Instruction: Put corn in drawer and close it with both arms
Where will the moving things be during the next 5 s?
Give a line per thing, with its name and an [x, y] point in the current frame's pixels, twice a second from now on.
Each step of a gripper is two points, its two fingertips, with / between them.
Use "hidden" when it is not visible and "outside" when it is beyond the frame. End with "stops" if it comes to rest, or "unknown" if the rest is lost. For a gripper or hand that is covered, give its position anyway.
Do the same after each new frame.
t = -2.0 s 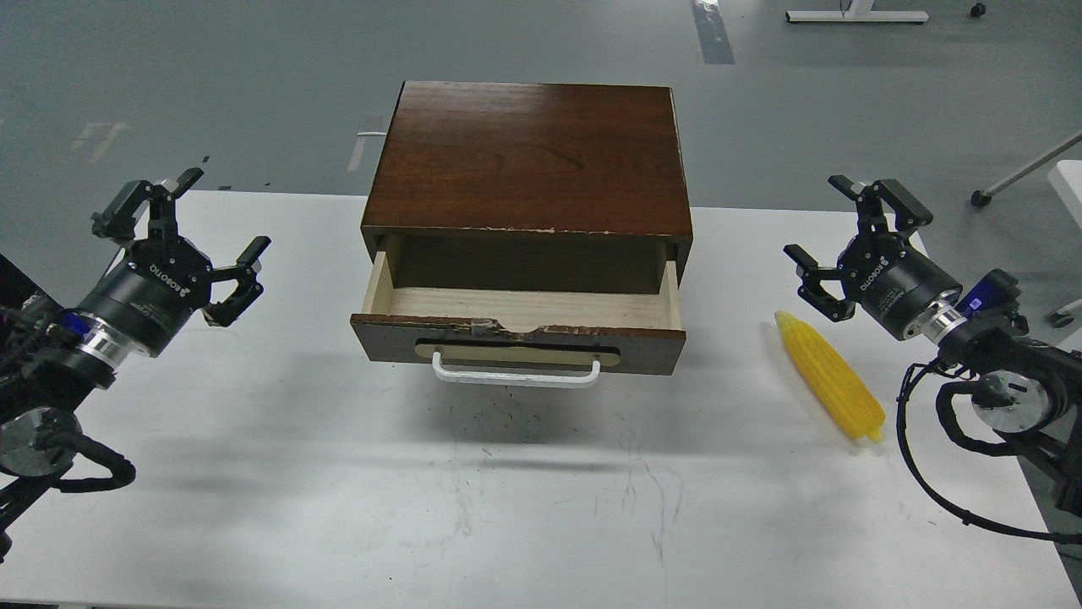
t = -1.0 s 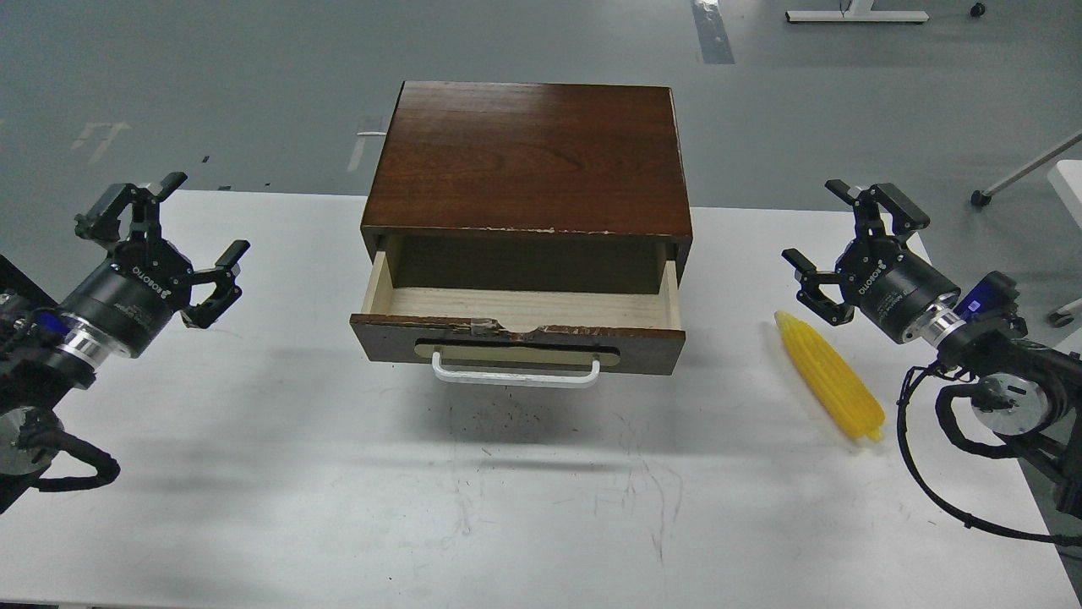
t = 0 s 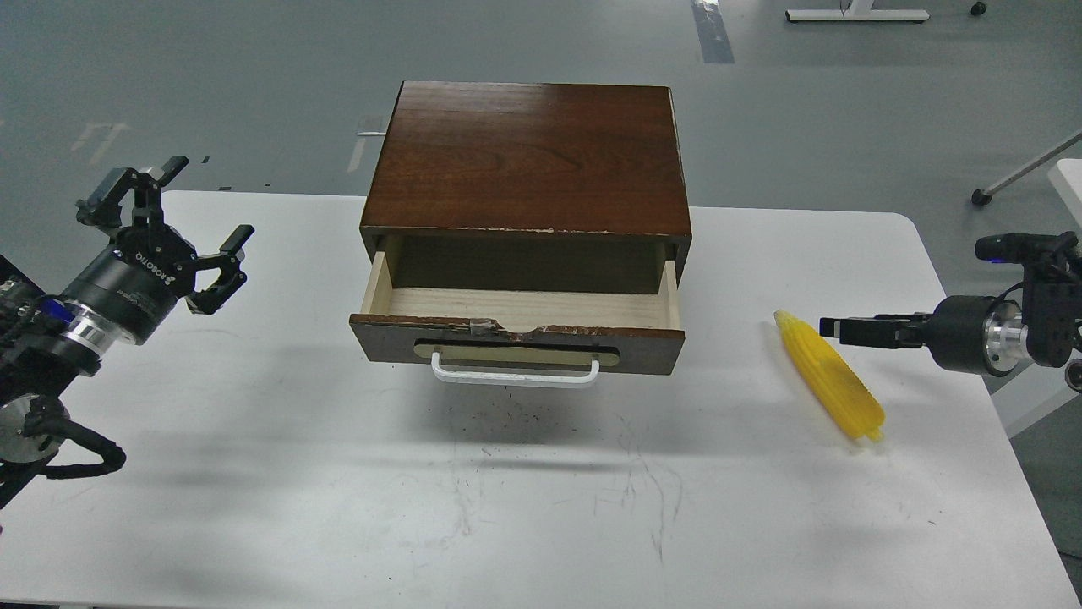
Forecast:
yellow corn cob: [830, 376] [830, 376] [827, 376] [822, 216] [592, 108] [486, 239] [509, 277] [516, 277] [522, 304] stops
robot's right gripper: [829, 325]/[878, 325] [817, 372]/[863, 364] [828, 384]/[835, 383] [826, 231]/[832, 230] [611, 117]/[616, 111] [514, 243]/[516, 236] [532, 287]/[537, 267] [535, 299]/[546, 255] [529, 254]/[554, 187] outside/[690, 8] [833, 101]/[800, 168]

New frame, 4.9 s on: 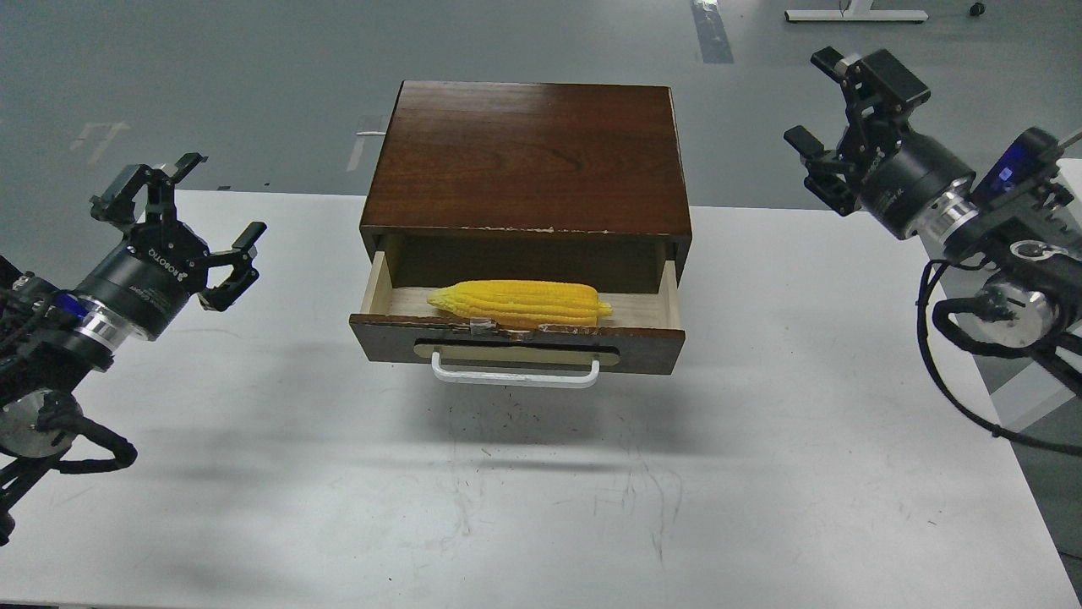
yellow corn cob: [522, 304] [522, 304] [522, 304] [522, 304] [522, 304] [522, 304] [522, 304] [522, 304] [523, 296] [524, 273] [524, 252]
wooden drawer with white handle: [519, 311] [519, 311] [519, 311] [519, 311] [519, 311] [519, 311] [519, 311] [519, 311] [520, 304] [521, 286] [524, 269]
robot's left gripper: [192, 154]/[254, 217] [220, 157]/[261, 222] [372, 133]/[373, 175] [500, 379]/[480, 360] [511, 465]/[511, 465] [502, 419]/[502, 419] [505, 390]/[505, 390] [501, 387]/[501, 387] [495, 380]/[495, 380] [489, 345]/[489, 345] [488, 307]/[488, 307]
robot's right gripper: [826, 60]/[797, 132] [827, 167]/[790, 227] [827, 172]/[791, 232] [831, 181]/[796, 240] [830, 186]/[796, 245] [829, 190]/[795, 249] [829, 191]/[795, 250] [831, 190]/[797, 249] [832, 190]/[798, 249] [833, 197]/[799, 255] [833, 203]/[799, 261]

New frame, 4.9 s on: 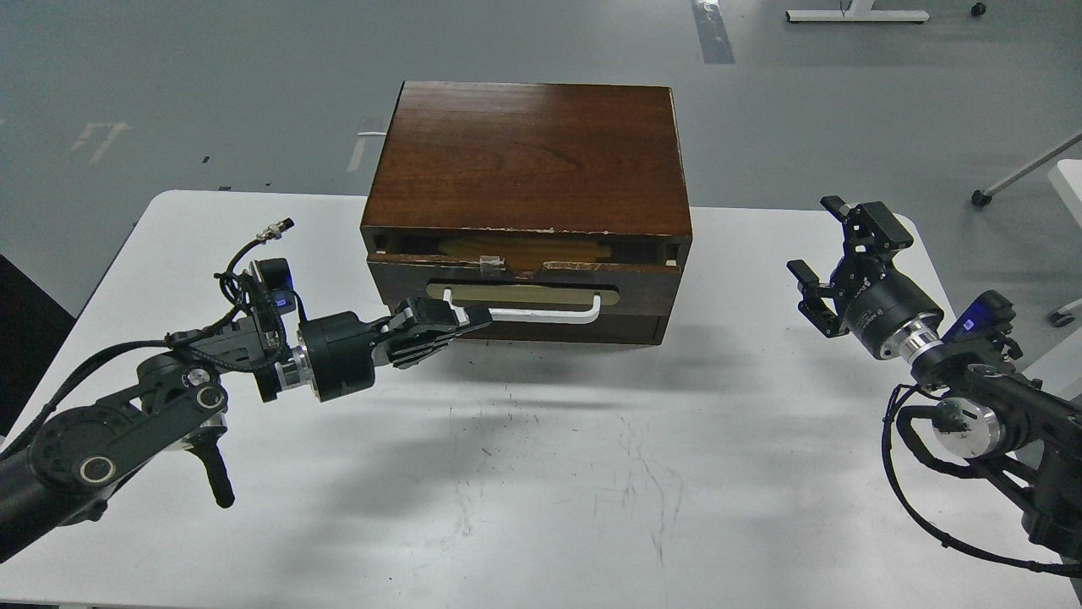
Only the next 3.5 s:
robot's left gripper: [489, 312]/[489, 312] [483, 298]/[483, 298] [483, 283]/[483, 283] [475, 267]/[475, 267] [475, 261]/[475, 261] [473, 258]/[473, 258] [390, 190]/[399, 247] [261, 131]/[310, 201]
robot's right gripper: [832, 203]/[799, 261] [834, 203]/[801, 261] [838, 202]/[804, 260] [839, 202]/[804, 260] [842, 202]/[808, 260] [842, 202]/[808, 260] [844, 200]/[809, 258] [851, 185]/[812, 244]

